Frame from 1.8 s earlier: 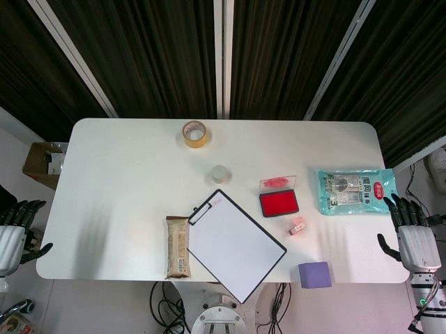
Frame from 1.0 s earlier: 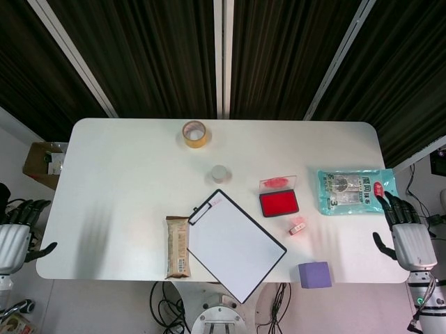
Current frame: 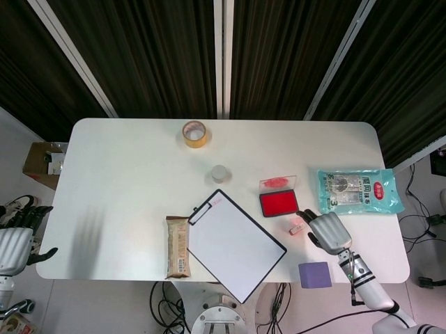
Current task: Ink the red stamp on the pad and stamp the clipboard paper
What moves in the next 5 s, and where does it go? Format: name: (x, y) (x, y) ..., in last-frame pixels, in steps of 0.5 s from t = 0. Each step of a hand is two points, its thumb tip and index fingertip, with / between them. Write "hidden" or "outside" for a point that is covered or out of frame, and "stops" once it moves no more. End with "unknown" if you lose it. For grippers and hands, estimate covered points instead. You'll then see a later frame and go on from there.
small red stamp: (298, 228) (298, 228) (298, 228) (297, 228) (295, 222) (291, 208) (286, 203) (285, 202) (284, 201) (283, 202) (273, 202)
right robot hand: (309, 233)/(296, 213) (300, 233)/(292, 222) (298, 233)/(291, 223) (296, 232)/(291, 224) (295, 225)/(291, 218) (289, 212)/(286, 205) (284, 206)/(282, 199) (283, 205)/(281, 198) (282, 205)/(279, 198) (281, 206)/(278, 199) (272, 205)/(269, 198)
human hand: outside outside outside outside outside (2, 163)/(6, 159) outside outside (21, 142)/(32, 142) (19, 181)/(30, 178) (19, 179)/(28, 175)

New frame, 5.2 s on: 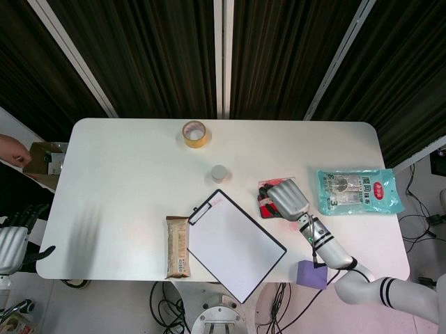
small red stamp: (268, 201) (241, 206) (228, 205) (224, 205) (222, 205) (222, 205) (222, 205) (222, 205) (222, 205) (240, 194) (318, 212)
purple cube: (312, 275) (306, 269) (302, 266) (301, 266) stops
left robot hand: (55, 246)/(49, 205) (54, 246)/(47, 204) (51, 246)/(44, 204) (49, 247)/(42, 205) (49, 248)/(41, 206) (48, 248)/(40, 207) (47, 248)/(39, 207) (47, 248)/(38, 206) (47, 248)/(38, 206) (52, 248)/(44, 207) (58, 248)/(52, 207)
right robot hand: (266, 205)/(263, 197) (241, 210)/(235, 203) (229, 208)/(222, 203) (224, 208)/(217, 202) (223, 208)/(216, 202) (223, 208)/(216, 202) (222, 209)/(215, 203) (222, 209)/(215, 203) (222, 209)/(215, 203) (241, 198)/(236, 191) (318, 216)/(315, 207)
human hand: (20, 166)/(27, 164) (6, 188)/(19, 190) (18, 183)/(29, 182) (21, 185)/(31, 185) (24, 177)/(32, 177) (26, 162)/(32, 160) (32, 160)/(38, 158) (30, 163)/(36, 161) (26, 172)/(33, 170) (11, 203)/(22, 202) (16, 182)/(24, 181)

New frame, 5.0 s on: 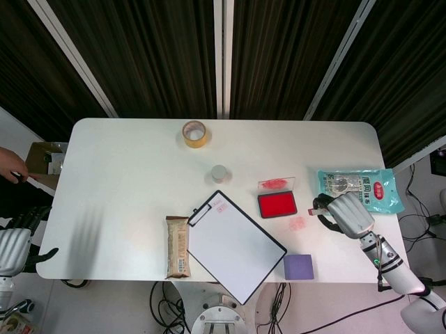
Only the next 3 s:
small red stamp: (318, 212) (311, 228) (304, 226) (301, 226) stops
right robot hand: (318, 216)/(315, 207) (311, 232)/(307, 224) (303, 230)/(300, 223) (300, 230)/(297, 223) (301, 234)/(296, 224) (307, 235)/(294, 215) (323, 239)/(307, 207)
human hand: (16, 182)/(24, 181) (23, 173)/(31, 172) (20, 186)/(30, 184) (12, 207)/(24, 203) (4, 225)/(16, 216) (13, 217)/(17, 208) (10, 219)/(19, 206)

